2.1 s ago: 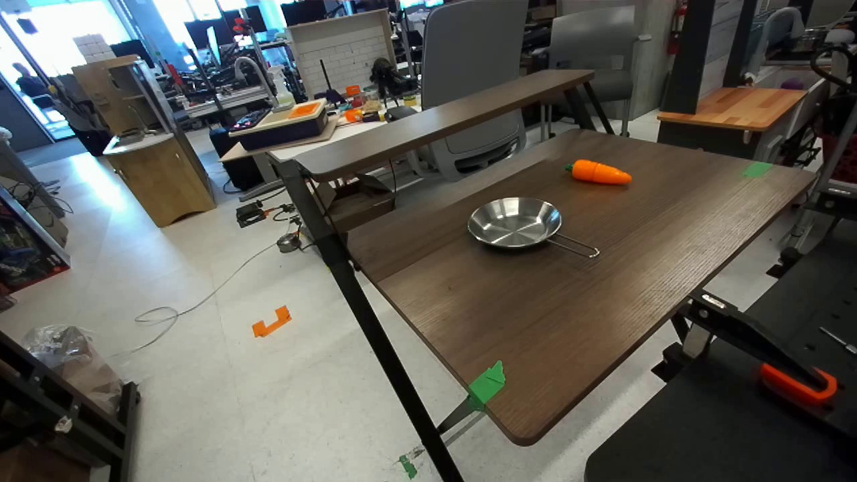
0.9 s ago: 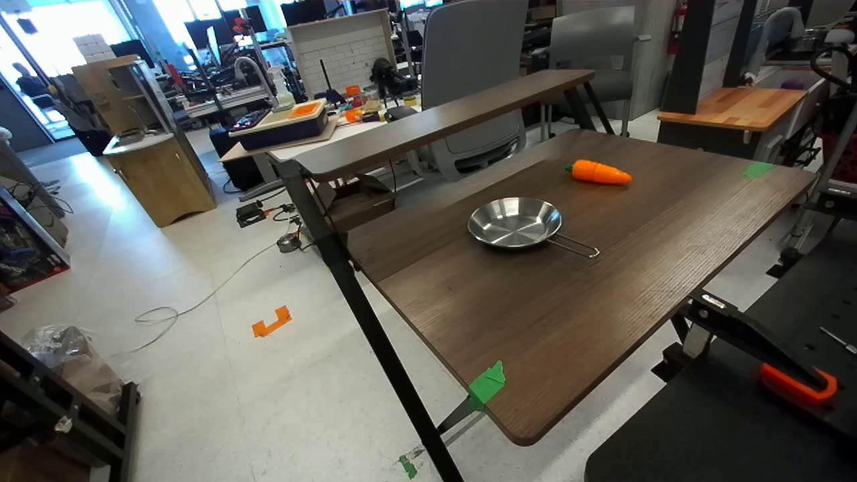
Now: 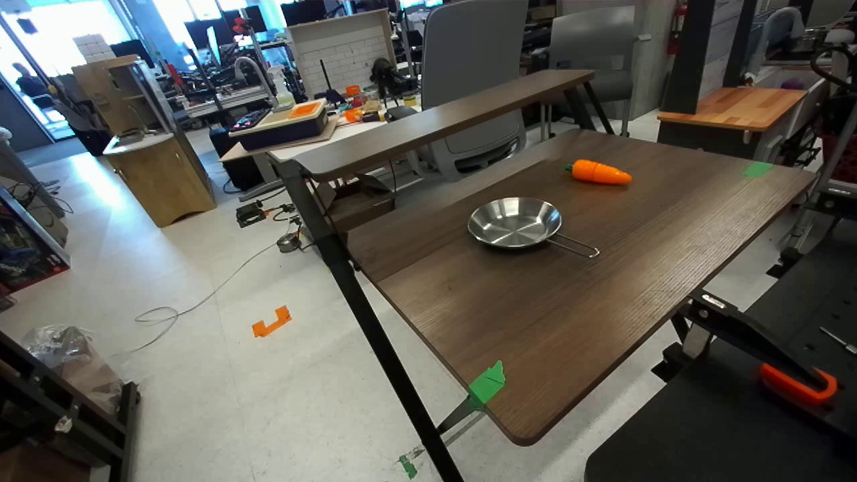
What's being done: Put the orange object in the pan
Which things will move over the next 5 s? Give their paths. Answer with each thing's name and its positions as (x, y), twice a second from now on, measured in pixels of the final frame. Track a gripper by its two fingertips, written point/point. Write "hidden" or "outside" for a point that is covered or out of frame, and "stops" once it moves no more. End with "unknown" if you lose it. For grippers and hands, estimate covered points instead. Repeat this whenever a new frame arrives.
gripper: outside outside outside outside outside outside outside outside outside/(679, 18) (701, 39)/(663, 61) (664, 63)/(635, 92)

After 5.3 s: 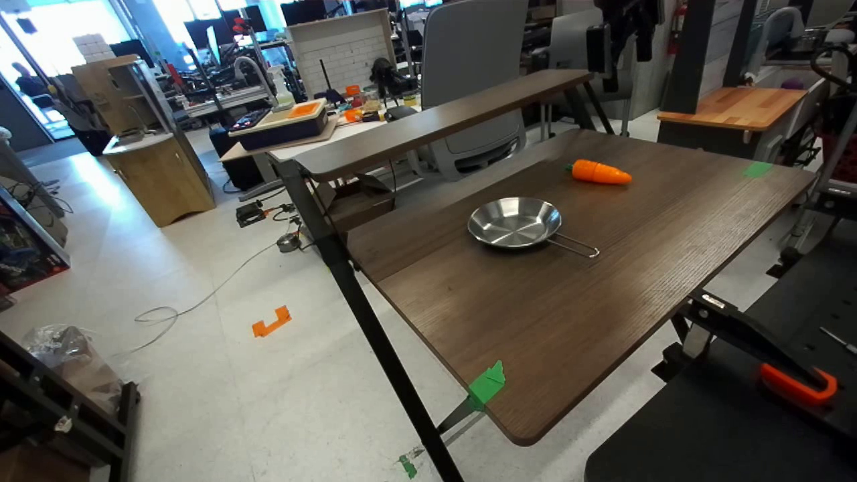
gripper: (644, 58)/(614, 88) (642, 55)/(611, 85) (638, 74)/(607, 102) (616, 144)/(590, 170) (602, 155)/(577, 180) (589, 162)/(576, 175) (583, 164)/(581, 165) (589, 157)/(579, 166) (591, 154)/(577, 167) (596, 149)/(575, 168) (596, 146)/(569, 170)

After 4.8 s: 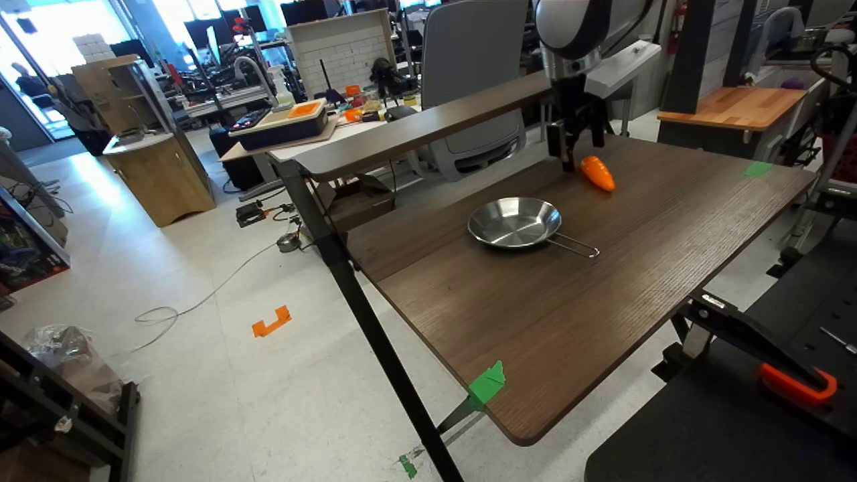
gripper: (598, 145)/(571, 169) (589, 148)/(559, 171) (595, 150)/(559, 171) (615, 146)/(574, 166) (634, 167)/(590, 186) (637, 169)/(592, 188) (640, 164)/(596, 183) (639, 159)/(596, 178) (627, 168)/(604, 178) (623, 170)/(607, 177) (619, 164)/(604, 171)

